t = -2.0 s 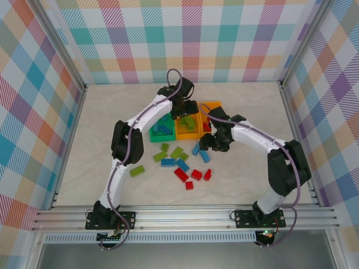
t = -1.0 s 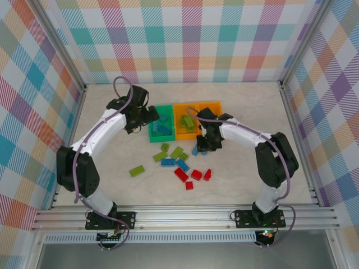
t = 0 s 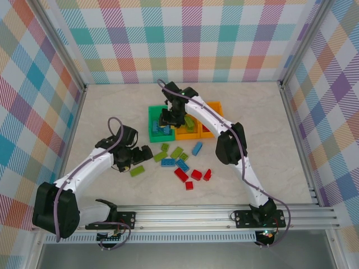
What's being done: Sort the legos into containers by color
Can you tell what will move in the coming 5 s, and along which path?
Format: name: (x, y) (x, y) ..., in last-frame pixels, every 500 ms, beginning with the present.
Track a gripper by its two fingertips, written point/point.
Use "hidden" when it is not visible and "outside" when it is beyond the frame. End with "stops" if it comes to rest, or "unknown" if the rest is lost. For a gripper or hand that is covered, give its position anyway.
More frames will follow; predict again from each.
small red lego brick: (208, 175) (208, 175) (208, 175) (208, 175) (210, 172) (216, 148) (218, 122) (215, 124) stops
robot's left gripper: (130, 165)/(149, 157) (131, 167)/(150, 159) (134, 167)/(153, 160) (139, 165)/(157, 159) (139, 165)/(157, 159) (141, 163)/(159, 157) (151, 166)/(170, 163) (151, 166)/(170, 163) (149, 166)/(169, 162) (144, 169)/(164, 165) (137, 171)/(157, 166)
robot's right gripper: (162, 127)/(169, 128) (163, 134)/(178, 133) (204, 165)/(219, 169) (203, 170)/(216, 176) (206, 175)/(212, 178) (214, 142)/(218, 145) (213, 110)/(218, 112) (205, 121)/(221, 124) (196, 176)/(210, 169) (192, 178)/(204, 171) (192, 178)/(200, 172)

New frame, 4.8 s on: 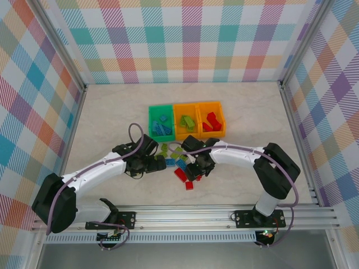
square red lego brick: (196, 175) (198, 174) hidden (215, 123) stops
long green lego brick: hidden (137, 171) (137, 171) (137, 171) (136, 171) (136, 171) (135, 171) hidden hidden (186, 118) (185, 119)
robot's left gripper: (142, 170)/(161, 166) (130, 171)/(150, 165) (123, 172)/(143, 167) (122, 172)/(143, 167) (122, 177)/(142, 170) (128, 177)/(146, 168) (130, 176)/(141, 170) (135, 158)/(146, 152) (167, 112)/(178, 108) (178, 116)/(193, 113) (172, 113)/(191, 109)
robot's right gripper: (191, 177)/(201, 171) (193, 176)/(198, 173) (203, 148)/(208, 147) (210, 120)/(215, 121) (206, 120)/(218, 121) (205, 115)/(221, 117) (206, 114)/(223, 117) (208, 117)/(226, 119) (204, 149)/(220, 150) (190, 179)/(206, 178) (185, 190)/(198, 188)

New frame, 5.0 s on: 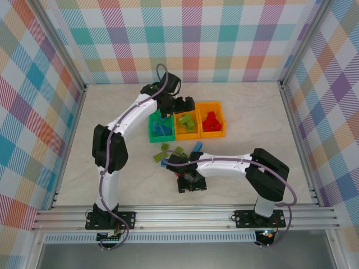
square red lego brick: (189, 186) hidden hidden hidden (214, 119) (214, 119) (214, 119) (214, 119) (214, 119) (214, 119) hidden
long blue lego brick: (168, 163) (168, 163) (168, 163) (168, 163) (168, 163) (168, 163) (168, 163) (168, 163) (168, 163) (167, 159) (166, 150)
robot's left gripper: (173, 113)/(191, 109) (165, 120)/(183, 115) (160, 124)/(179, 119) (153, 142)/(172, 139) (153, 161)/(173, 157) (156, 164)/(175, 162) (158, 164)/(176, 162) (159, 163)/(175, 161) (159, 161)/(175, 159) (159, 162)/(175, 161) (161, 163)/(173, 162)
robot's right gripper: (185, 190)/(198, 188) (186, 188)/(193, 187) (194, 175)/(200, 175) (210, 128)/(216, 129) (210, 114)/(218, 115) (206, 117)/(221, 120) (208, 120)/(223, 123) stops

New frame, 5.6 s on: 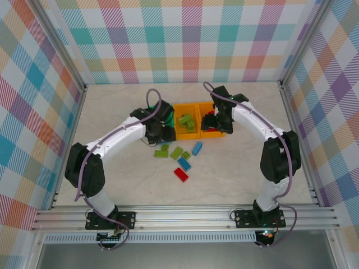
long blue lego brick: (164, 140) (159, 120) (163, 122) stops
blue lego brick: (197, 149) (197, 149) (197, 149) (197, 149) (187, 137) (165, 115) (165, 123) stops
robot's left gripper: (158, 140)/(170, 139) (154, 121)/(165, 118) (150, 120)/(168, 115) (144, 126)/(163, 120) (139, 130)/(158, 123) (134, 143)/(152, 135) (136, 153)/(154, 145) (136, 157)/(155, 150) stops
robot's right gripper: (205, 130)/(221, 132) (199, 143)/(213, 147) (193, 146)/(204, 150) (195, 147)/(201, 149) (189, 137)/(192, 138) (162, 112)/(165, 113) (158, 115)/(170, 118) (176, 132)/(188, 134) (181, 154)/(192, 152) (182, 155)/(191, 153) (187, 155)/(192, 155)

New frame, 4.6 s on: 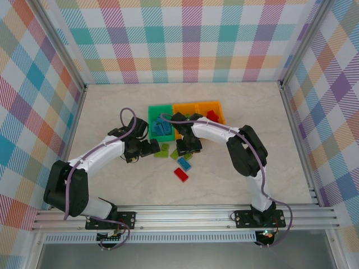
small green lego brick: (188, 156) (191, 158) (191, 138) (187, 124) (182, 130) (182, 131) (182, 131) (182, 131) (182, 131) (182, 131) hidden
long red lego brick: (181, 175) (181, 175) (181, 175) (181, 175) (181, 175) hidden (181, 175) (187, 176) (202, 140) (211, 116) (206, 117)
robot's left gripper: (137, 157)/(156, 151) (137, 157)/(156, 151) (137, 158)/(156, 151) (139, 160)/(158, 154) (139, 161)/(158, 155) (139, 161)/(157, 155) (138, 162)/(157, 156) (138, 163)/(156, 157) (145, 160)/(164, 155) (162, 158)/(181, 154) (170, 163)/(188, 159)
robot's right gripper: (183, 155)/(192, 153) (188, 156)/(193, 155) (187, 142)/(193, 142) (185, 118)/(192, 119) (181, 131)/(195, 131) (181, 180)/(195, 174) (177, 179)/(188, 174) (183, 177)/(188, 174) (207, 140)/(213, 140) (209, 115)/(215, 115) (208, 116)/(223, 117)

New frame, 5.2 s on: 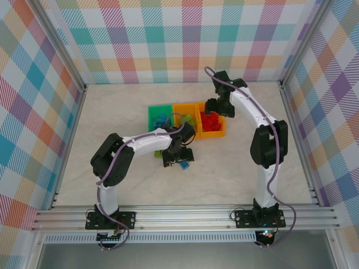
long blue lego brick: (182, 162) (181, 163) (181, 164) (182, 142) (162, 119) (163, 116) stops
long green lego brick: hidden hidden hidden (176, 152) (176, 152) (176, 152) (176, 152) (176, 152) (178, 148) (179, 142) (181, 137)
robot's left gripper: (172, 165)/(188, 162) (176, 165)/(185, 163) (178, 165)/(184, 164) (180, 142)/(186, 141) (159, 115)/(164, 114) (153, 118)/(171, 114) (135, 127)/(155, 121) (127, 139)/(146, 133) (121, 142)/(140, 134) (118, 142)/(137, 134) (121, 149)/(140, 140)
robot's right gripper: (209, 114)/(225, 116) (211, 116)/(227, 118) (214, 116)/(230, 118) (210, 121)/(226, 124) (200, 131)/(216, 133) (192, 137)/(207, 138) (180, 152)/(194, 154) (172, 151)/(185, 156) (172, 151)/(185, 158) (180, 155)/(184, 157) (181, 134)/(185, 136)

